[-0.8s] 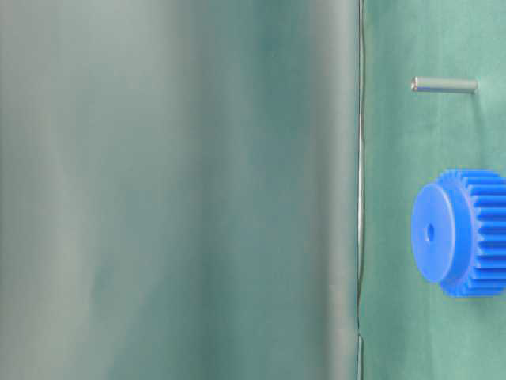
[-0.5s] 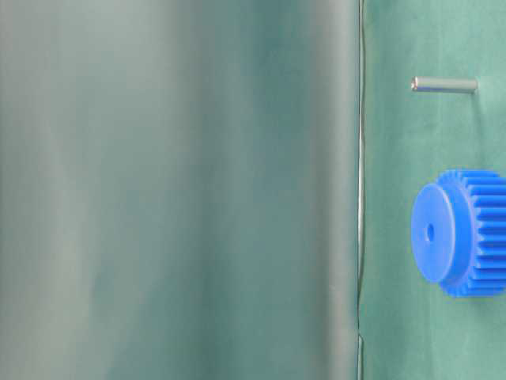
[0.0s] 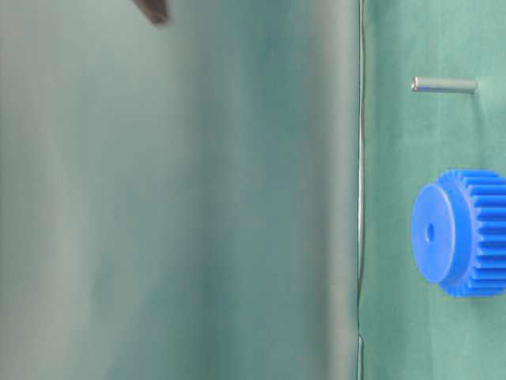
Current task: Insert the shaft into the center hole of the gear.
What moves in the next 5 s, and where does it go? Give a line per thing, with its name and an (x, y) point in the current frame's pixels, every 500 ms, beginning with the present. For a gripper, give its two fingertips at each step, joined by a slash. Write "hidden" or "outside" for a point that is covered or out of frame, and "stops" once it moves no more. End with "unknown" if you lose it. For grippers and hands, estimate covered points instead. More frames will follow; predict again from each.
silver metal shaft: (444, 85) (444, 85) (444, 85) (410, 89) (376, 93) (347, 110) (338, 176) (347, 222) (397, 222) (391, 222) (386, 224)
black robot gripper: (164, 20)/(156, 22) (357, 86)/(333, 95) (427, 93)/(395, 97) (392, 95)/(370, 97) (358, 98)/(346, 97) (328, 114)/(325, 111) (319, 181)/(316, 176) (330, 227)/(327, 222) (381, 230)/(378, 224) (374, 231)/(372, 225) (369, 233)/(366, 226)

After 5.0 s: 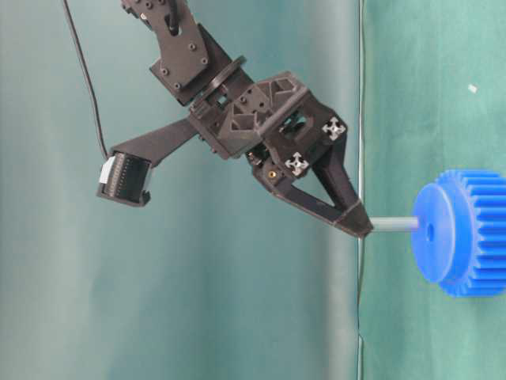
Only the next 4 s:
silver metal shaft: (386, 224) (394, 226) (402, 229) (411, 230) (419, 232) (427, 233) (437, 232) (445, 230) (451, 230)
black robot gripper: (369, 233)/(366, 226) (378, 236)/(375, 230) (386, 240)/(384, 233) (394, 242)/(392, 235) (403, 245)/(400, 237) (411, 245)/(409, 237) (421, 240)/(418, 233) (430, 238)/(426, 232) (431, 242)/(415, 233)

